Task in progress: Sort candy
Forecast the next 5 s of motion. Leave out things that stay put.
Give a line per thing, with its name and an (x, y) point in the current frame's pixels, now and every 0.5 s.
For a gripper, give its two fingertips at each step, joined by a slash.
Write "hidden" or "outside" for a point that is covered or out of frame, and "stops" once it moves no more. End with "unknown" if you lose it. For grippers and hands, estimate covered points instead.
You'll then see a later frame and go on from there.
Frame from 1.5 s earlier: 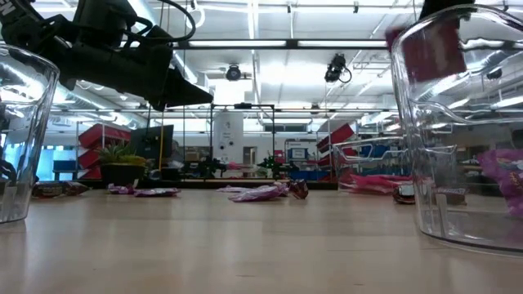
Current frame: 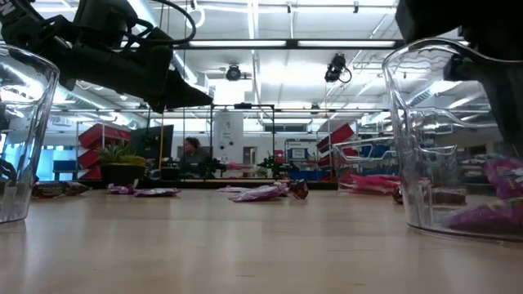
purple Skittles packet: (508, 178) (499, 190) (490, 202) stops
purple Skittles packet: (487, 217) (480, 215) (474, 212) stops
purple Skittles packet: (451, 193) (451, 193) (451, 193) (451, 193) (451, 193) (451, 193) (426, 122) (411, 80) hidden hidden hidden
robot's right gripper: outside outside outside (413, 84)/(414, 84) (439, 172)/(430, 170) (448, 201)/(440, 199) (430, 165)/(430, 165) (462, 47)/(462, 47) outside outside (381, 50)/(370, 66)

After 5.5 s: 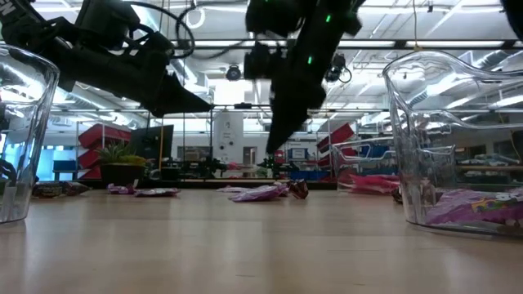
purple Skittles packet: (259, 194) (261, 194) (267, 144) (334, 68) (391, 45) (434, 100) (477, 155) (503, 188) stops
robot's left gripper: (210, 109)/(210, 109) (210, 110)/(210, 110) (210, 109)/(210, 109) (210, 109)/(210, 109) (210, 109)/(210, 109) (211, 107)/(211, 107) (211, 108)/(211, 108) (211, 108)/(211, 108) (219, 107)/(219, 107) (198, 134)/(198, 133) (167, 174)/(165, 176)
robot's right gripper: (270, 155)/(270, 152) (274, 201)/(274, 196) (278, 143)/(278, 143) (345, 57)/(345, 57) (455, 23)/(455, 23) outside outside (505, 45)/(478, 66) (312, 73)/(312, 81) (270, 114)/(274, 121) (264, 107)/(267, 114)

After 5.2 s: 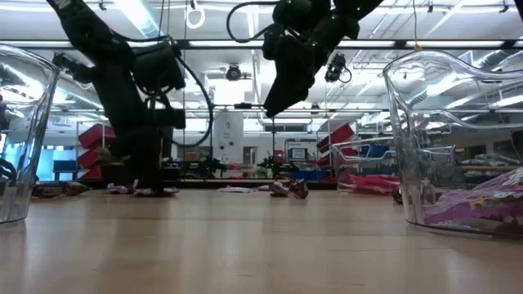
purple Skittles packet: (157, 193) (161, 190) (165, 185) (170, 179) (170, 182) (168, 191) (181, 167) (212, 109) (232, 70) (248, 52) (280, 39)
robot's left gripper: (160, 190)/(160, 195) (164, 195)/(164, 197) (176, 182)/(176, 182) (190, 157)/(190, 157) (177, 167)/(175, 168) (163, 190)/(157, 195) (171, 177)/(171, 177) (205, 95)/(205, 95) (222, 62)/(222, 62) (234, 39)/(232, 35) (245, 65)/(238, 50)
robot's right gripper: (265, 107)/(268, 114) (268, 105)/(270, 112) (286, 60)/(287, 68) (304, 34)/(303, 44) (283, 65)/(282, 71) (279, 68)/(278, 74) (297, 72)/(295, 77) (260, 59)/(257, 67) (252, 44)/(248, 54) (253, 49)/(252, 52) (280, 37)/(279, 37)

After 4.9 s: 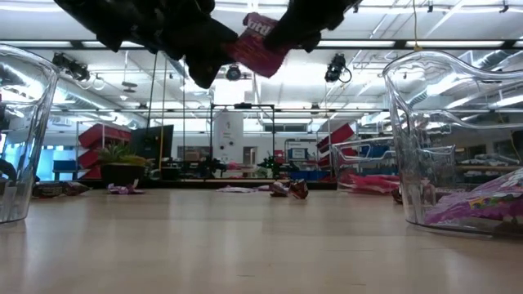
purple Skittles packet: (259, 45) (365, 16) (498, 94) hidden hidden hidden hidden hidden hidden hidden hidden
robot's left gripper: (244, 57)/(236, 40) (245, 73)/(239, 60) (240, 82)/(235, 71) (241, 87)/(237, 76) (238, 96)/(236, 86) (231, 109)/(231, 103) (217, 131)/(218, 126) (217, 111)/(217, 110) (215, 121)/(215, 121) (230, 140)/(230, 140) (238, 152)/(238, 152)
robot's right gripper: (267, 45)/(267, 46) (380, 6)/(380, 7) outside outside outside/(505, 42) (331, 45)/(331, 58) (275, 101)/(282, 106) (254, 154)/(265, 155) (272, 150)/(274, 150) (296, 126)/(296, 126) (312, 117)/(312, 117)

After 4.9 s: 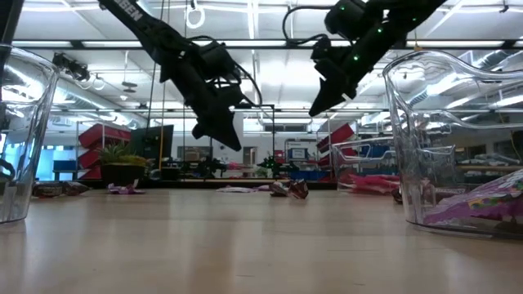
robot's left gripper: (238, 150)/(238, 150) (248, 161)/(248, 161) (240, 172)/(240, 172) (237, 173)/(237, 173) (234, 173)/(234, 173) (232, 173)/(232, 173) (234, 168)/(234, 168) (234, 168)/(234, 168) (232, 167)/(232, 167) (232, 171)/(232, 171) (234, 192)/(234, 192)

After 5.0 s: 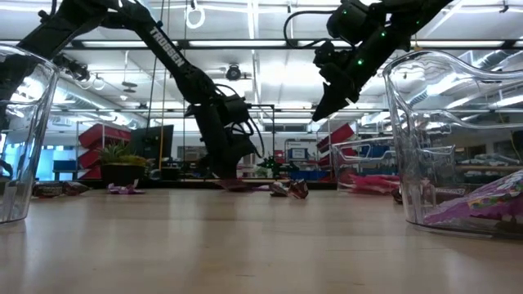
purple Skittles packet: (233, 185) (228, 194) (226, 194) (226, 194) (235, 194) (241, 168) (247, 142) (255, 131) (262, 124) (299, 119) (380, 117)
robot's left gripper: (234, 192)/(234, 192) (237, 189)/(237, 189) (220, 175)/(220, 175) (214, 192)/(215, 194) (217, 201)/(217, 203) (217, 180)/(217, 180) (236, 130)/(236, 130) (245, 117)/(245, 117) (253, 106)/(253, 106) (257, 109)/(256, 105) (256, 102)/(256, 98)
robot's right gripper: (313, 120)/(313, 120) (317, 123)/(317, 123) (314, 118)/(314, 118) (314, 116)/(314, 116) (314, 116)/(314, 116) (320, 120)/(320, 120) (293, 104)/(293, 105) (268, 107)/(270, 107) (272, 111)/(272, 112) (282, 105)/(282, 105) (331, 48)/(331, 48)

